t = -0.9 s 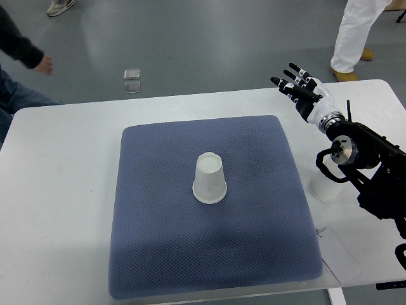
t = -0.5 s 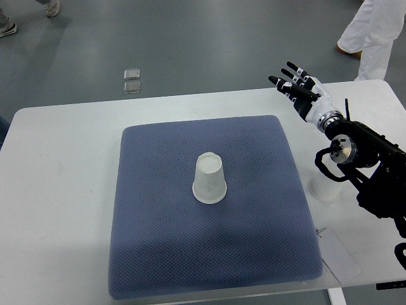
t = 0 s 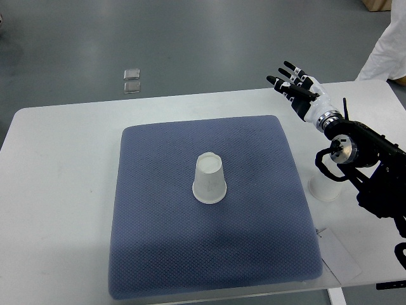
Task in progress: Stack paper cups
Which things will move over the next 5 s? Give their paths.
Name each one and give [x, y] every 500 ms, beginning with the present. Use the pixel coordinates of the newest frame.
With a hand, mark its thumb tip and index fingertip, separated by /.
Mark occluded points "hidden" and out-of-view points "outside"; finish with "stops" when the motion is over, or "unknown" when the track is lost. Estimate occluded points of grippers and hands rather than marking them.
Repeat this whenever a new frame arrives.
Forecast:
white paper cup: [329, 179] [329, 179] [329, 179] [329, 179] [329, 179] [329, 179] [329, 177] [328, 172] [309, 119] [244, 111] [223, 132]
five-fingered robot hand: [268, 78]/[285, 63] [266, 77]/[282, 61] [263, 83]/[275, 61] [274, 112]/[269, 72] [315, 164]/[285, 129] [339, 178]/[307, 148] [345, 176]/[318, 154] [346, 170]/[323, 154] [328, 119]/[305, 100] [266, 108]/[240, 89] [244, 126]/[216, 111]

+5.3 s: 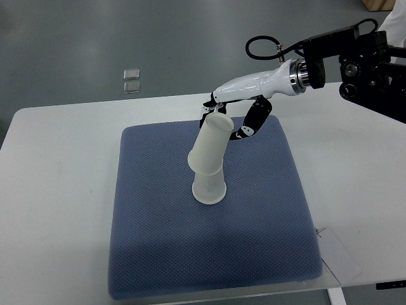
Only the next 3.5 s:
white paper cup: [210, 145] [211, 148] [211, 151] [212, 154] [211, 164] [210, 173] stops
five-fingered robot hand: [231, 137]/[202, 124] [231, 140]/[202, 127] [231, 143]/[202, 131] [232, 146]/[202, 134] [234, 138]/[198, 115] [236, 131]/[193, 96] [251, 112]/[237, 82] [270, 90]/[292, 70]

